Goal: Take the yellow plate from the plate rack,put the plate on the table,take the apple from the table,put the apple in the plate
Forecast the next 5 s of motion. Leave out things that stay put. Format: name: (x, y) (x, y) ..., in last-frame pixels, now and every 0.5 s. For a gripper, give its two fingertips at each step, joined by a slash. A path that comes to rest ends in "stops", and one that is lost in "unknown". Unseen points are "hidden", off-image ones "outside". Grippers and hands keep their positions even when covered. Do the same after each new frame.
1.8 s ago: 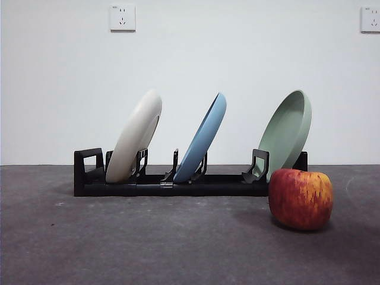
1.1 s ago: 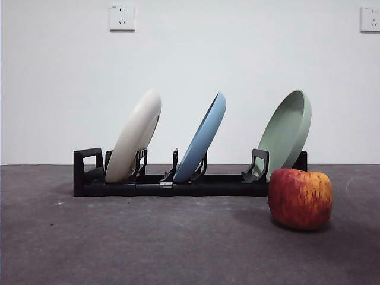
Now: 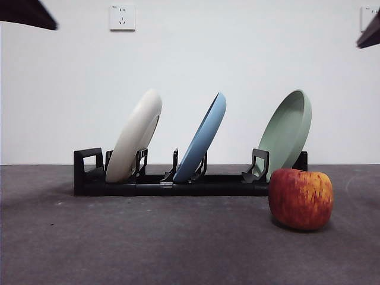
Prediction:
pale cream-yellow plate: (134, 137) (134, 137) (134, 137) (127, 75) (83, 34) (96, 121) (132, 219) (133, 222) stops
red-yellow apple: (301, 199) (301, 199) (301, 199) (301, 199) (301, 199) (301, 199) (301, 199) (301, 199) (301, 199) (301, 175) (212, 100)
left gripper: (57, 28)/(58, 25) (128, 65)/(144, 52) (149, 94)/(154, 86) outside outside outside (176, 216)/(198, 236) outside outside outside outside
right gripper: (357, 43)/(359, 48) (338, 43)/(362, 64) (338, 43)/(362, 64) (338, 43)/(363, 64) (338, 43)/(362, 64) (339, 44)/(364, 64) (341, 46)/(367, 65) (316, 28)/(359, 50) (278, 124)/(329, 129) (269, 178)/(324, 162) (175, 112)/(237, 111)

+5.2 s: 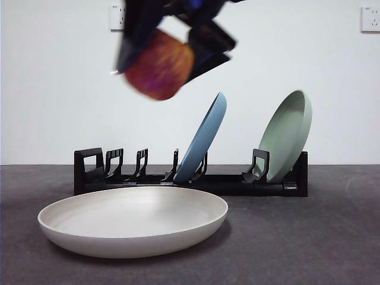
red-yellow apple: (159, 64) (140, 190) (140, 199) (142, 199) (134, 199) stops
right gripper: (117, 72)/(182, 84) (104, 210)/(167, 190) (104, 220)/(167, 198) (107, 223)/(170, 199) (100, 224)/(166, 211) (119, 103)/(178, 112) outside outside (339, 75)/(341, 79) (341, 93)/(343, 97) (341, 93)/(343, 97)

